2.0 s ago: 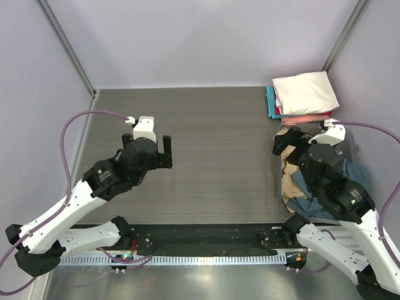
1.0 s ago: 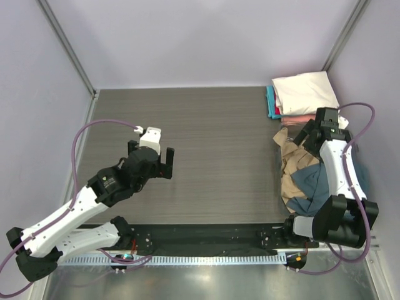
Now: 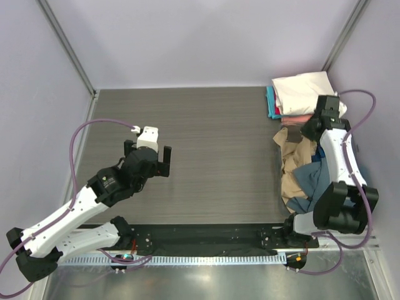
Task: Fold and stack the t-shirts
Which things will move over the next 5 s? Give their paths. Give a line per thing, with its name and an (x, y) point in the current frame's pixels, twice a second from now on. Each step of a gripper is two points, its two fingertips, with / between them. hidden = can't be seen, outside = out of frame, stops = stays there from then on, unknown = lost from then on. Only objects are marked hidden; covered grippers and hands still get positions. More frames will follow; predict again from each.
tan t-shirt: (296, 166) (259, 116) (239, 167) (236, 171) (235, 171) (216, 165) (196, 159) (195, 161) (199, 180) (203, 198) (204, 199)
robot's left gripper: (142, 155)/(167, 159) (132, 155)/(158, 156) (117, 154)/(144, 151) (119, 151)/(145, 147) (100, 154)/(125, 144) (98, 155)/(123, 144) (96, 156)/(121, 145) (96, 157)/(120, 145) (115, 157)/(137, 149) (134, 168)/(153, 164) (172, 186)/(185, 189)
robot's right gripper: (304, 134)/(304, 135) (263, 46)/(263, 46) (247, 134)/(267, 141) (203, 150)/(223, 150) (168, 176)/(184, 171) (184, 172)/(184, 172) (154, 112)/(154, 112) (256, 88)/(256, 88) (266, 160)/(266, 160) (278, 121)/(278, 121) (283, 119)/(283, 119)

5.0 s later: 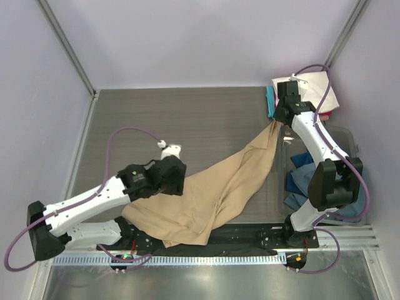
tan t-shirt: (204, 199) (205, 199) (205, 199) (205, 199) (203, 193) (207, 174) (224, 166) (220, 161) (213, 156) (199, 156) (171, 155)
robot's left gripper: (170, 184)/(183, 187) (192, 215)/(203, 223) (197, 224)/(205, 231) (201, 228)/(201, 228) (179, 173)/(179, 173) (106, 122)/(106, 122) (64, 111)/(64, 111) (41, 99)/(41, 99) (96, 79)/(96, 79) (106, 90)/(107, 90) (103, 117)/(118, 110)
robot's right gripper: (283, 118)/(283, 118) (282, 128)/(282, 128) (281, 129)/(282, 129) (281, 130)/(282, 130) (275, 118)/(276, 118) (311, 97)/(311, 97) (353, 127)/(354, 127) outside (351, 13)/(351, 12) (244, 90)/(258, 94) (230, 90)/(248, 94)

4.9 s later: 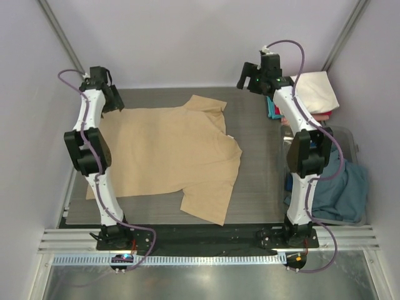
tan t-shirt: (171, 155) (171, 155) (171, 154) (171, 154) (171, 154) (171, 154) (190, 148) (194, 146) stops
robot's left gripper: (104, 117)/(119, 110) (113, 152)/(126, 143) (124, 160)/(138, 152) (124, 159)/(140, 152) (113, 164)/(128, 153) (113, 165)/(127, 153) (114, 164)/(127, 153) (123, 188)/(133, 177) (123, 204)/(132, 192) (127, 192)/(128, 191) (122, 185)/(122, 185)
robot's right gripper: (236, 86)/(255, 90) (199, 114)/(215, 116) (201, 104)/(216, 106) (205, 90)/(221, 91) (207, 105)/(224, 107) (204, 136)/(219, 139) (231, 123)/(243, 132) (233, 128)/(247, 136) (233, 125)/(248, 131) (230, 152)/(247, 156) (236, 198)/(254, 201)

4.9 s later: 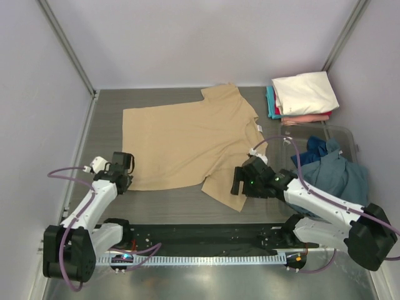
tan t-shirt: (195, 145) (195, 145) (195, 145) (197, 144) (197, 144) (196, 139) (194, 134) (193, 132) stops
robot's left gripper: (123, 185)/(123, 185) (121, 185)/(121, 185) (121, 185)/(121, 185) (119, 181)/(119, 181) (117, 182)/(117, 182) (119, 172)/(119, 172) (116, 165)/(116, 165) (119, 159)/(119, 159) (118, 151)/(119, 149) (112, 149)/(123, 137) (120, 181)/(130, 168)
robot's right gripper: (232, 191)/(251, 194) (236, 208)/(251, 209) (234, 205)/(235, 205) (249, 201)/(250, 201) (260, 194)/(260, 194) (252, 156)/(252, 156) (246, 129)/(246, 129) (241, 115)/(242, 115) (241, 110)/(242, 110) (244, 118)/(262, 120) (247, 156)/(263, 161)

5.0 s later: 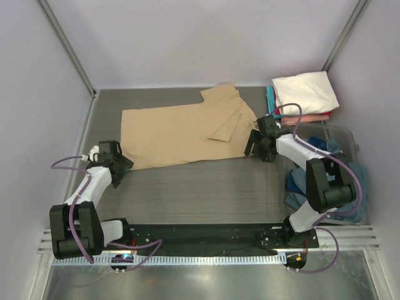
tan t-shirt: (193, 131) (193, 131) (188, 134) (185, 145) (183, 150) stops
robot's left gripper: (120, 181)/(129, 167) (122, 168)/(125, 164) (112, 169)/(112, 169) (104, 174)/(104, 174) (104, 187)/(113, 165) (102, 173)/(119, 157) (107, 172)/(125, 159) (108, 173)/(125, 159) (102, 148)/(118, 136) (104, 134)/(114, 126) (109, 131)/(116, 124)
robot's right gripper: (247, 155)/(263, 160) (252, 151)/(264, 156) (255, 153)/(256, 153) (252, 166)/(254, 167) (248, 145)/(264, 152) (223, 87)/(238, 90) (216, 90)/(230, 91) (213, 97)/(217, 97) (217, 101)/(218, 101) stops

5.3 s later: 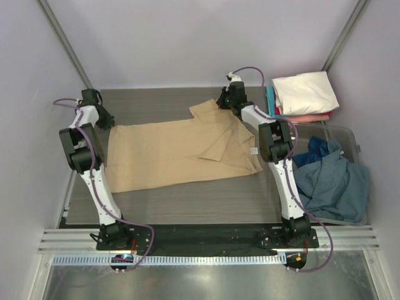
tan t-shirt: (183, 150) (183, 150) (183, 149) (183, 152) (182, 157) (182, 161) (183, 163) (183, 163) (178, 156) (186, 153) (197, 154)
robot's left gripper: (113, 127)/(114, 125) (114, 128)/(114, 128) (110, 129)/(110, 129) (108, 135)/(108, 135) (103, 141)/(103, 141) (100, 147)/(100, 147) (87, 163)/(99, 149) (122, 151)/(135, 144) (131, 169)/(143, 162) (176, 188)/(187, 181) (212, 207)/(225, 200)
robot's right gripper: (217, 103)/(217, 103) (217, 102)/(217, 102) (219, 94)/(220, 93) (231, 113)/(231, 113) (244, 126)/(245, 126) (254, 135)/(254, 135) (254, 156)/(269, 162) (231, 154)/(245, 160) (217, 138)/(230, 145) (198, 97)/(208, 103) (195, 97)/(204, 101)

